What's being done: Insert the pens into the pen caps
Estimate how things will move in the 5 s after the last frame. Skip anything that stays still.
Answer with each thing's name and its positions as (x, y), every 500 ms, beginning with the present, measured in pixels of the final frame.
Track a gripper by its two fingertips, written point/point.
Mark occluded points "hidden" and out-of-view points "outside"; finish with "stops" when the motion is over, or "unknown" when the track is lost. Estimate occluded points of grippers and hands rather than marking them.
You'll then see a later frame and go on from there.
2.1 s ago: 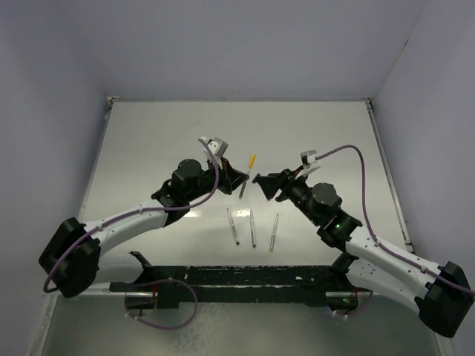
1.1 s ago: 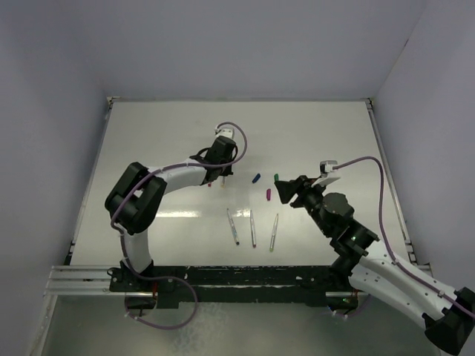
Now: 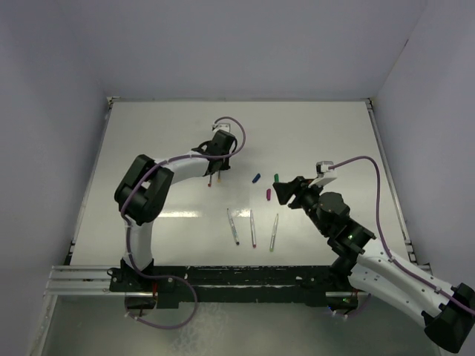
white pen with blue end: (233, 226) (233, 226) (233, 226) (233, 226) (232, 227) (232, 227) (232, 226) (230, 224) (223, 228) (216, 232) (213, 234)
robot's left gripper: (218, 163)/(224, 163) (219, 153)/(226, 153) (218, 193)/(228, 195) (227, 215)/(238, 218) (225, 227)/(236, 230) (226, 225)/(237, 227) (222, 225)/(230, 226) (229, 221)/(229, 221) (216, 228)/(216, 228) stops
robot's right gripper: (275, 183)/(287, 182) (272, 182)/(291, 182) (275, 181)/(296, 181) (279, 186)/(299, 187) (280, 187)/(299, 189) (277, 192)/(295, 192) (275, 188)/(293, 190) (273, 188)/(292, 190) (260, 177)/(275, 179) (248, 173)/(261, 174) (252, 178)/(264, 180)

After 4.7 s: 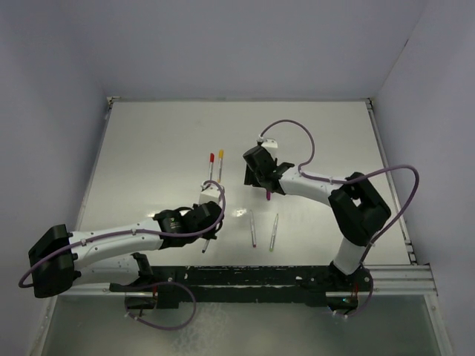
white pen with blue end: (212, 234) (214, 234) (215, 234) (216, 233) (216, 233) (216, 230) (222, 224) (234, 218) (246, 212) (252, 208) (252, 206)
robot's left gripper: (215, 226)/(215, 226) (217, 225)/(217, 225) (219, 226)/(219, 226) (220, 225)/(220, 225) (220, 225)/(220, 225) (220, 223)/(220, 223) (226, 215)/(226, 215) (252, 206)/(252, 206) (258, 203)/(258, 203) (256, 200)/(256, 200) (255, 199)/(255, 199)
robot's right gripper: (250, 178)/(263, 179) (251, 176)/(264, 177) (248, 174)/(260, 176) (252, 175)/(260, 176) (255, 177)/(260, 177) (257, 176)/(257, 176) (262, 171)/(262, 171) (274, 166)/(274, 166) (271, 174)/(271, 174) (270, 169)/(270, 169) (266, 170)/(266, 170)

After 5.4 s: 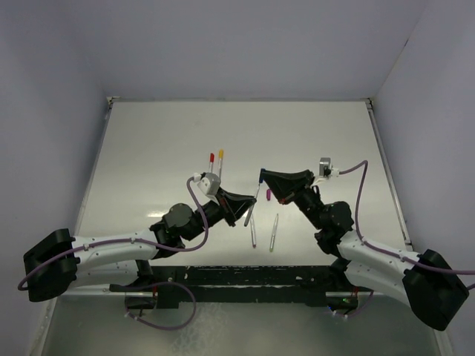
white pen with blue end: (252, 205) (251, 205) (251, 204) (251, 204) (251, 204) (250, 204) (250, 202) (249, 198) (248, 195) (247, 191) (244, 184)
blue pen cap: (262, 176) (260, 177) (259, 178) (259, 176) (259, 175) (258, 175) (255, 177) (253, 179) (252, 177) (252, 174) (248, 167)
robot's left gripper: (255, 198)/(255, 198) (254, 198)/(254, 198) (253, 197)/(253, 197) (253, 198)/(253, 198) (253, 198)/(253, 198) (253, 197)/(253, 197) (253, 195)/(253, 195) (251, 191)/(251, 191) (250, 186)/(250, 186) (250, 180)/(250, 180) (246, 171)/(246, 171)
robot's right gripper: (263, 172)/(263, 172) (262, 172)/(262, 172) (260, 173)/(260, 173) (261, 170)/(261, 170) (260, 170)/(260, 170) (259, 171)/(259, 171) (257, 173)/(257, 173) (253, 176)/(253, 176) (253, 176)/(253, 176) (252, 173)/(252, 173) (247, 170)/(251, 168)

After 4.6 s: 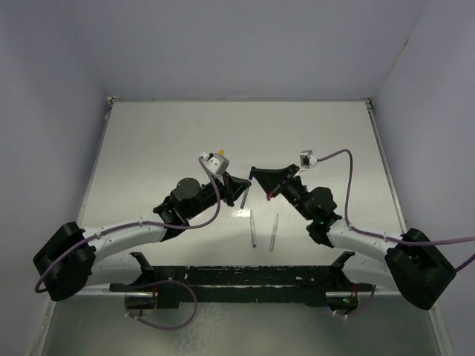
white pen with blue end: (247, 190) (243, 182) (237, 170) (230, 169) stops
blue pen cap: (252, 174) (247, 165) (241, 154) hidden hidden hidden (232, 156) stops
robot's left gripper: (250, 180)/(250, 180) (245, 169)/(245, 169) (240, 163)/(240, 163) (233, 162)/(233, 162) (229, 162)/(233, 162) (231, 155)/(236, 155) (241, 191)/(246, 193) (244, 214)/(254, 218) (249, 221)/(260, 227) (245, 227)/(255, 232) (247, 230)/(247, 230)
robot's right gripper: (251, 172)/(251, 172) (252, 165)/(258, 162) (269, 171)/(277, 169) (273, 180)/(282, 179) (274, 183)/(283, 182) (272, 184)/(284, 183) (284, 178)/(298, 180) (290, 176)/(300, 179) (289, 178)/(297, 180) (289, 179)/(296, 181) (287, 180)/(292, 181)

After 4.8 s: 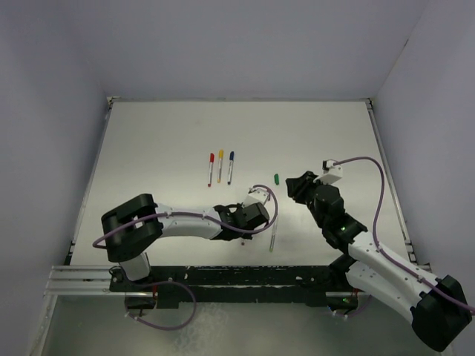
white pen with magenta end: (247, 226) (241, 226) (235, 226) (233, 224) (234, 224) (234, 224) (235, 224) (245, 220) (259, 209) (264, 204) (264, 204)
magenta pen cap: (269, 194) (269, 194) (269, 194) (269, 194) (269, 194) hidden (269, 195) (269, 182) (274, 179) stops
robot's left gripper: (245, 229)/(249, 231) (247, 230)/(247, 230) (234, 227)/(234, 227) (232, 224)/(232, 224) (233, 224)/(233, 224) (233, 224)/(233, 224) (234, 224)/(234, 224) (244, 221)/(244, 221) (262, 208)/(262, 208) stops
robot's right gripper: (288, 179)/(295, 180) (280, 178)/(286, 178) (269, 186)/(274, 187) (265, 189)/(270, 190) (263, 190)/(267, 190) (263, 191)/(269, 191) (266, 190)/(266, 190) (268, 177)/(268, 177) (276, 176)/(276, 176) (279, 170)/(279, 170) (277, 171)/(277, 171)

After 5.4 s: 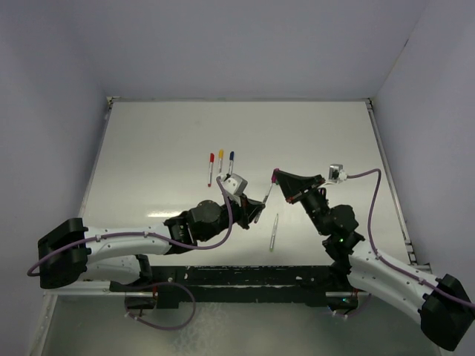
white pen with magenta end: (263, 203) (263, 202) (262, 200) (260, 197) (256, 194) (253, 190) (250, 179) (245, 170) stops
magenta pen cap: (275, 176) (272, 177) (269, 180) (266, 180) (260, 176) (258, 173) (255, 163) (247, 154) (246, 159) stops
robot's left gripper: (264, 204)/(264, 204) (264, 203)/(264, 203) (264, 202)/(264, 202) (261, 197)/(261, 197) (257, 192)/(257, 192) (255, 187)/(255, 187) (251, 181)/(251, 181) (245, 170)/(245, 170) (241, 172)/(244, 172) (242, 168)/(247, 169) (264, 213)/(271, 218)
robot's right gripper: (277, 171)/(277, 171) (274, 172)/(274, 172) (269, 176)/(269, 176) (266, 177)/(266, 177) (259, 174)/(259, 174) (256, 172)/(259, 172) (271, 157)/(285, 157) (283, 169)/(297, 172) (287, 171)/(299, 173) (286, 170)/(295, 171) (293, 165)/(302, 167)

